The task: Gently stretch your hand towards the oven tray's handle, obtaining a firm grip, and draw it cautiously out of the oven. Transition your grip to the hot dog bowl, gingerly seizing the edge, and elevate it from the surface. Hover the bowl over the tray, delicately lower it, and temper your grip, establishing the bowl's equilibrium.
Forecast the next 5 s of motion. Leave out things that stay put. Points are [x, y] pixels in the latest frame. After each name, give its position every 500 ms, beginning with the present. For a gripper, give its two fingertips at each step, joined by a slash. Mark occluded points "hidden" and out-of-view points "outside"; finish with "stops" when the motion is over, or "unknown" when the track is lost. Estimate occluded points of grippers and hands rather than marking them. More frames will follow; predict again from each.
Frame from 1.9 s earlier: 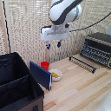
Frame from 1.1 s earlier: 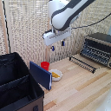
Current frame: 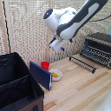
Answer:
gripper: [71, 42]/[64, 49] [72, 41]/[66, 49] [74, 41]/[69, 50] [80, 42]/[76, 51] [84, 44]/[80, 52] [87, 45]/[83, 53] [92, 45]/[88, 53] [96, 46]/[92, 53] [99, 49]/[94, 56] [100, 50]/[95, 57] [98, 51]/[97, 53]

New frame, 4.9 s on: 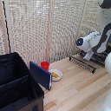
grey oven tray: [102, 49] [100, 49] [97, 50] [95, 51] stops
gripper: [99, 51]/[97, 54] [97, 52]/[97, 52] [93, 53]/[92, 54] [88, 55]/[87, 56] [86, 53]/[84, 59] [84, 48]/[80, 55] [84, 44]/[79, 52] [84, 42]/[78, 49] [81, 41]/[73, 47] [76, 41]/[67, 45] [69, 42]/[59, 44]

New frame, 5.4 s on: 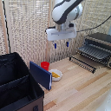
white bowl with hot dog: [55, 75] [55, 75] [55, 75] [55, 75] [55, 75] [56, 75] [56, 75] [57, 75] [57, 74] [59, 70] [61, 61]
gripper: [67, 46]/[57, 47] [68, 54]/[58, 55] [69, 62]/[59, 63] [70, 68]/[60, 70] [72, 71]/[62, 73] [70, 72]/[61, 73] [70, 73]/[61, 74] [67, 74]/[63, 75] [65, 74]/[64, 74] [67, 68]/[66, 69] [69, 58]/[69, 59]

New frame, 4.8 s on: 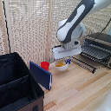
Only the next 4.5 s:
white bowl with hot dog: [61, 65] [61, 55] [60, 44] [63, 37] [69, 33] [77, 36] [82, 41] [84, 44] [86, 47] [88, 49]
gripper: [69, 62]/[69, 63] [69, 52]/[68, 52] [68, 43]/[67, 43] [69, 35]/[68, 35] [76, 33]/[75, 33] [84, 35]/[83, 35] [90, 42]/[90, 42] [94, 47]/[93, 47] [95, 49]/[95, 49] unknown

